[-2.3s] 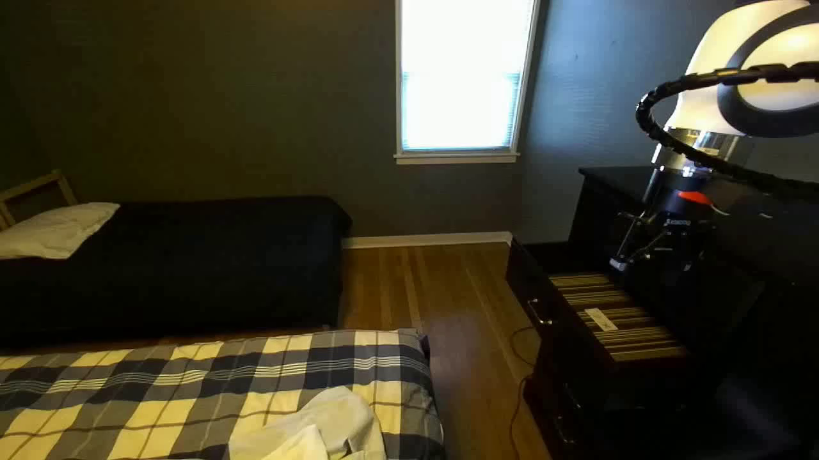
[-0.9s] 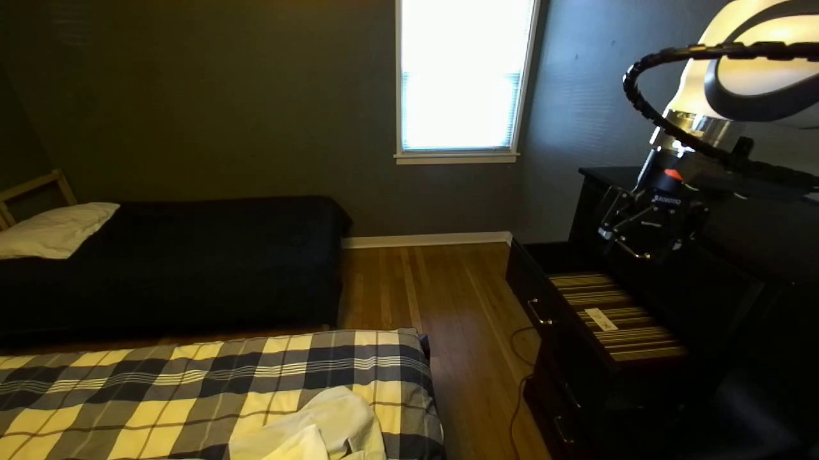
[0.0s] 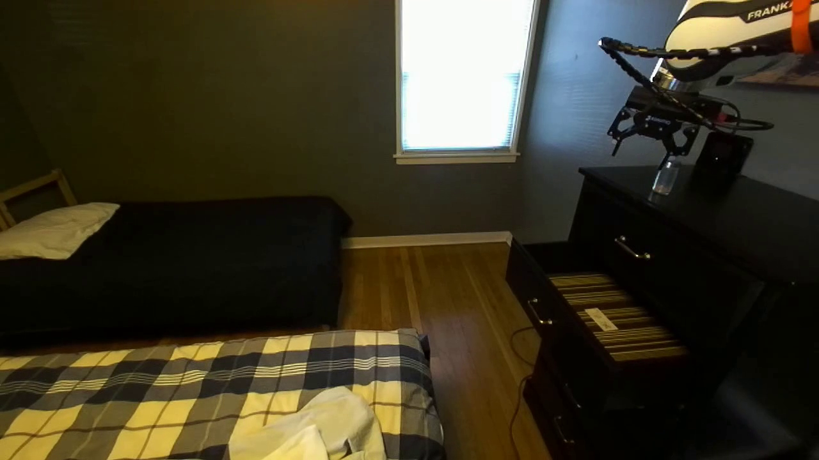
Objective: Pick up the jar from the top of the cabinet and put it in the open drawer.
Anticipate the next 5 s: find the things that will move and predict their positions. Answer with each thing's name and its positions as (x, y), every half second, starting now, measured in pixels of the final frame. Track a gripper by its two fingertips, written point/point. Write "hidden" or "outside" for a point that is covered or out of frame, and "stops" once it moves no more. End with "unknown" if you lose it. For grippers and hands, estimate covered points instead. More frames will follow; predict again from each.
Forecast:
small clear glass jar: (665, 178) (665, 178) (665, 178) (665, 178) (665, 178) (643, 184) (617, 191) (592, 199) (592, 213) (593, 228) (588, 243)
gripper: (659, 167)/(617, 155) (673, 157)/(636, 147) (686, 161)/(650, 152) (689, 165)/(656, 156) (685, 169)/(653, 161) (678, 170)/(660, 166) (647, 161)/(629, 156) (605, 190)/(587, 185) (607, 225)/(591, 217) (606, 223)/(590, 216) (601, 245)/(586, 238)

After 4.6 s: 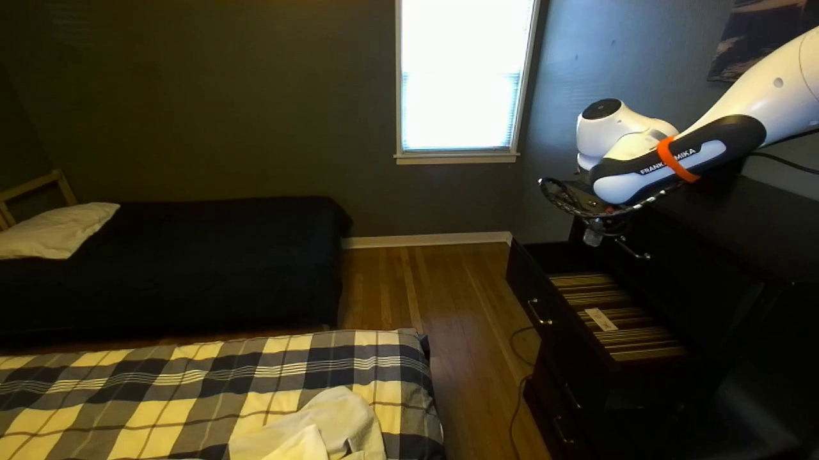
small clear glass jar: (594, 231) (587, 246) (580, 261) (573, 275) (574, 278) (574, 281) (575, 287) (577, 293) (577, 297) stops
gripper: (606, 224)/(590, 217) (599, 250)/(584, 243) (592, 267)/(578, 260) (585, 275)/(572, 268) (585, 276)/(572, 269) (585, 282)/(573, 275) (585, 288)/(571, 282) stops

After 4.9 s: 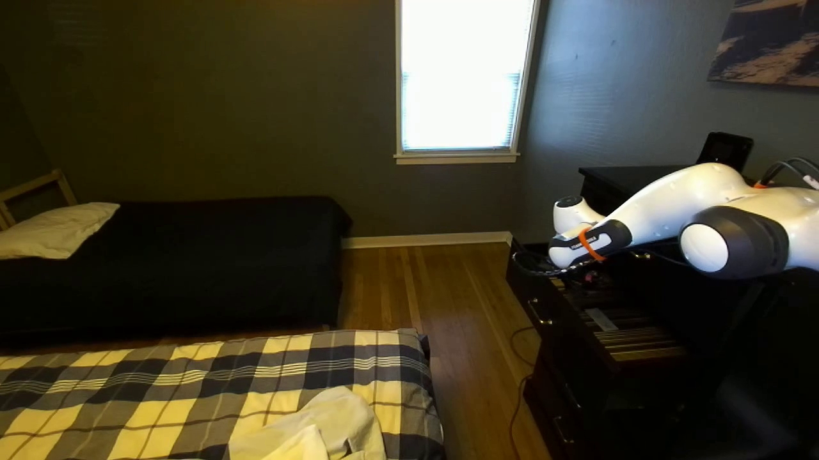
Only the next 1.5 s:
gripper: (586, 294)/(569, 288) (588, 289)/(561, 281) (581, 278)/(554, 270) (583, 251)/(555, 244)

